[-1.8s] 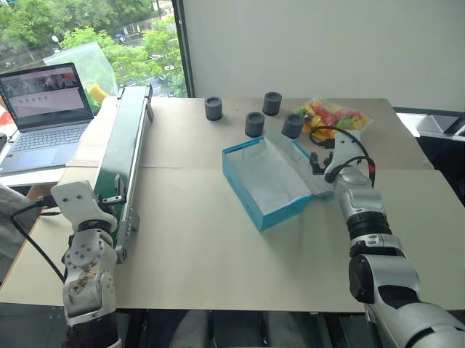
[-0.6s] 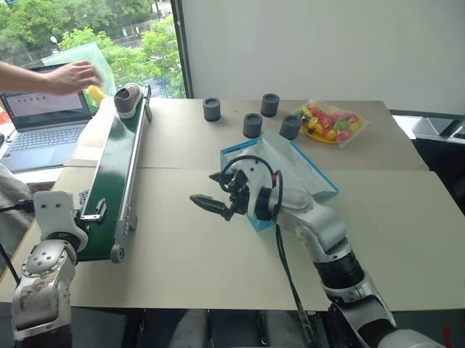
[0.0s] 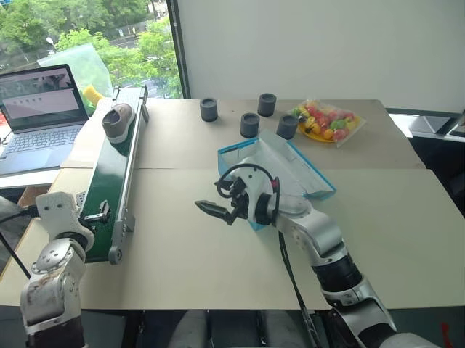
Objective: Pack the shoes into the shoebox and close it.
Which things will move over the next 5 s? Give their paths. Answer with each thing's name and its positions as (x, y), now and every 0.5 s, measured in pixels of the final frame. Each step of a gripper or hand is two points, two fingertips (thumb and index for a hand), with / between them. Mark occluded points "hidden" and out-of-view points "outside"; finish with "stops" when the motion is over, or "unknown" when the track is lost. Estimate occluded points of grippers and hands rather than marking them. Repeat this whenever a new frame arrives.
gray sneaker with white sole: (118, 123) (112, 144) (105, 169) (108, 185) (132, 145) (225, 162) (230, 160) (248, 118) (254, 132) (258, 161) (261, 176)
left gripper: (70, 202)/(106, 201) (78, 203)/(114, 202) (83, 203)/(118, 204) (93, 203)/(121, 204) (121, 170)/(147, 169) (203, 183)/(229, 189) (206, 185)/(234, 189) (205, 199)/(233, 207) (210, 202)/(237, 217) (217, 202)/(241, 225) (220, 201)/(245, 226)
right gripper: (195, 202)/(214, 183) (195, 206)/(214, 187) (195, 207)/(215, 189) (195, 202)/(214, 184) (195, 167)/(203, 174) (219, 150)/(225, 162) (214, 158)/(222, 165) (233, 122)/(239, 131) (243, 137)/(251, 140) (251, 165)/(262, 160) (248, 172)/(264, 160)

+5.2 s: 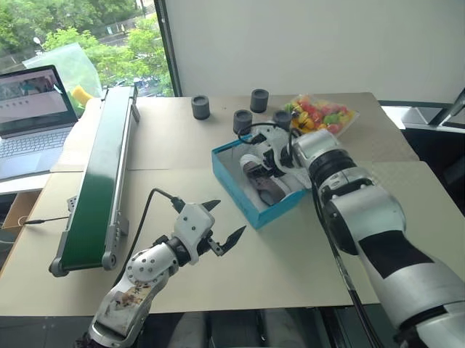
gray sneaker with white sole: hidden hidden hidden hidden hidden (110, 126) (105, 148) (99, 175) (100, 183) (198, 172) (207, 166)
left gripper: (221, 201)/(246, 226) (184, 193)/(213, 209) (93, 187)/(129, 182) (91, 192)/(127, 188) (90, 197)/(125, 194) (88, 200)/(124, 198) (87, 199)/(123, 198) (81, 202)/(118, 197) (89, 204)/(117, 201) (178, 196)/(203, 199) (187, 190)/(215, 192)
right gripper: (246, 173)/(265, 158) (226, 137)/(240, 121) (196, 156)/(212, 139) (199, 181)/(214, 161) (202, 206)/(215, 183) (203, 221)/(217, 196) (203, 220)/(217, 196) (204, 220)/(217, 196) (204, 219)/(218, 194) (202, 172)/(215, 183) (206, 167)/(218, 177)

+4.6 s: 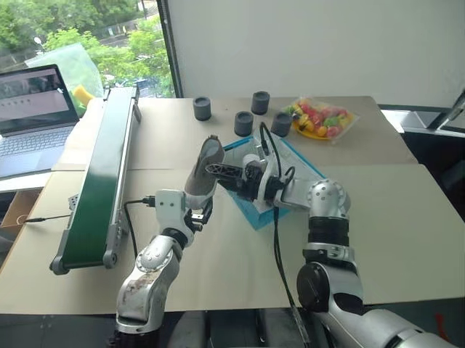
gray sneaker with white sole: (204, 173) (208, 164) (212, 155) (240, 128) (250, 132) (247, 163) (250, 179) (251, 188) (252, 188) (253, 189) (248, 183)
left gripper: (185, 195)/(211, 197) (188, 189)/(216, 191) (191, 183)/(221, 184) (198, 192)/(229, 199) (207, 196)/(236, 207) (212, 195)/(240, 207) (213, 194)/(243, 205) (215, 193)/(245, 204) (215, 195)/(244, 207) stops
right gripper: (206, 168)/(217, 181) (206, 166)/(218, 176) (207, 164)/(219, 172) (233, 139)/(243, 145) (248, 142)/(258, 141) (250, 169)/(260, 162) (254, 186)/(264, 178) (262, 198)/(272, 187) (287, 200)/(293, 188) (312, 203)/(314, 190) (283, 199)/(286, 188)

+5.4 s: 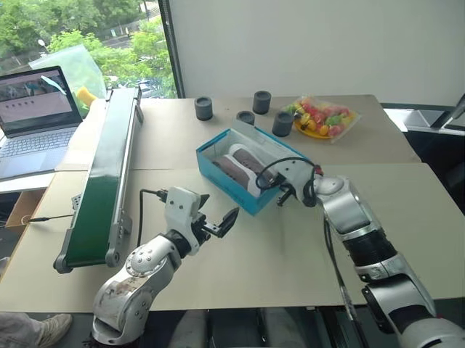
blue shoebox: (250, 166) (247, 165) (245, 155) (244, 146) (240, 143) (240, 148) (239, 148) (239, 148) (233, 146) (225, 147) (204, 154)
gray sneaker with white sole: (252, 167) (249, 165) (245, 160) (240, 156) (236, 154) (237, 154) (236, 154) (237, 154) (232, 153) (225, 153) (205, 154)
gray sneaker with white sole: (237, 174) (230, 173) (227, 169) (224, 165) (222, 164) (223, 164) (222, 164) (223, 164) (220, 162) (212, 162) (186, 163)
left gripper: (210, 194)/(239, 207) (209, 194)/(238, 207) (209, 193)/(238, 205) (208, 192)/(237, 204) (208, 191)/(238, 204) (208, 191)/(238, 204) (208, 191)/(238, 204) (207, 191)/(237, 203) (208, 188)/(238, 201) stops
right gripper: (269, 187)/(271, 179) (264, 197)/(267, 183) (267, 184)/(272, 170) (270, 170)/(276, 156) (275, 157)/(283, 142) (283, 149)/(289, 130) (281, 160)/(284, 146) (279, 149)/(286, 141) (272, 148)/(280, 142) (258, 156)/(267, 152) (225, 176)/(236, 168)
human hand: outside outside outside outside outside outside outside (24, 103)/(20, 139) (59, 58)/(60, 144) (57, 60)/(54, 139) outside

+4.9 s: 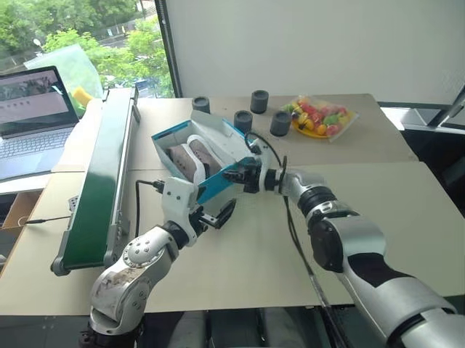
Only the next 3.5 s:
blue shoebox: (204, 154) (201, 155) (199, 154) (200, 152) (198, 149) (179, 158) stops
left gripper: (206, 187)/(236, 199) (203, 187)/(233, 198) (203, 185)/(234, 196) (203, 184)/(233, 195) (197, 184)/(228, 196) (193, 185)/(224, 196) (184, 191)/(215, 201) (151, 206)/(185, 207)
right gripper: (222, 174)/(234, 168) (244, 185)/(250, 169) (247, 172)/(255, 158) (240, 157)/(250, 151) (224, 153)/(235, 147) (180, 151)/(190, 148) (186, 163)/(195, 150) (190, 173)/(196, 158)
human hand: outside (22, 181)/(11, 175) (44, 125)/(25, 146) (61, 84)/(36, 126) (45, 81)/(28, 129) outside outside outside

